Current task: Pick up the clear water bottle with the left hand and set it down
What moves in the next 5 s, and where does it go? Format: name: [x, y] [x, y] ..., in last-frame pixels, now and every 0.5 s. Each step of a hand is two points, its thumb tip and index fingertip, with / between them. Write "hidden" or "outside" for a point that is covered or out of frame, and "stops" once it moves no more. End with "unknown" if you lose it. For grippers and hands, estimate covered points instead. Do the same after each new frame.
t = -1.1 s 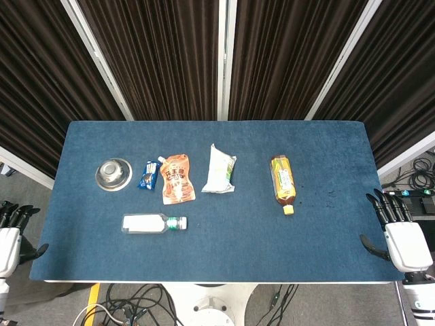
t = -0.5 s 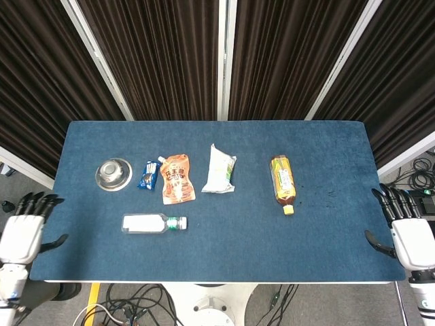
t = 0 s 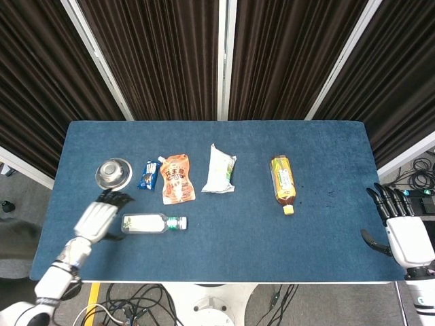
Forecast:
clear water bottle: [154, 223] [154, 223] [156, 222] [171, 219] [205, 223] [209, 221] stops
white bottle cap: [183, 223] [183, 223] [185, 220] [202, 212] [239, 219] [243, 217] [244, 217] stops
left robot hand: [123, 238]/[134, 200] [146, 241]/[155, 209] [152, 233]/[154, 210] [170, 230]/[169, 207] [202, 235]/[204, 210] [205, 234]/[207, 209] stops
right robot hand: [362, 230]/[367, 188] [362, 231]/[368, 189] [358, 231]/[362, 188] [335, 231]/[334, 190] [277, 238]/[262, 206] [266, 236]/[251, 204] [261, 238]/[246, 207] [259, 241]/[243, 209] [257, 243]/[240, 212] [256, 246]/[239, 215] [261, 236]/[246, 206]

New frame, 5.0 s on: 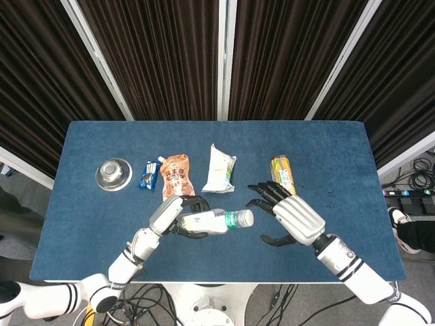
clear water bottle: [212, 221] [212, 223] [212, 223] [212, 222] [212, 220] [212, 220] [212, 220] [209, 219] [195, 216] [177, 217] [178, 215]
white bottle cap: [247, 218] [247, 220] [247, 221] [247, 219] [246, 215] [246, 216] [247, 216] [250, 212] [266, 208] [271, 217] [265, 220]
left robot hand: [208, 234]/[209, 209] [208, 235]/[209, 210] [207, 236]/[209, 211] [207, 235]/[209, 209] [207, 233]/[208, 207] [207, 234]/[208, 208] [207, 234]/[208, 208] [204, 232]/[204, 206] [191, 228]/[192, 204] [171, 227]/[174, 203] [164, 220]/[171, 190]
right robot hand: [261, 236]/[246, 206] [262, 240]/[246, 210] [260, 244]/[243, 213] [258, 241]/[242, 209] [255, 230]/[240, 199] [251, 225]/[240, 202] [250, 225]/[241, 207] [254, 221]/[244, 203] [269, 218]/[261, 199] [273, 225]/[267, 209] [269, 228]/[262, 211]

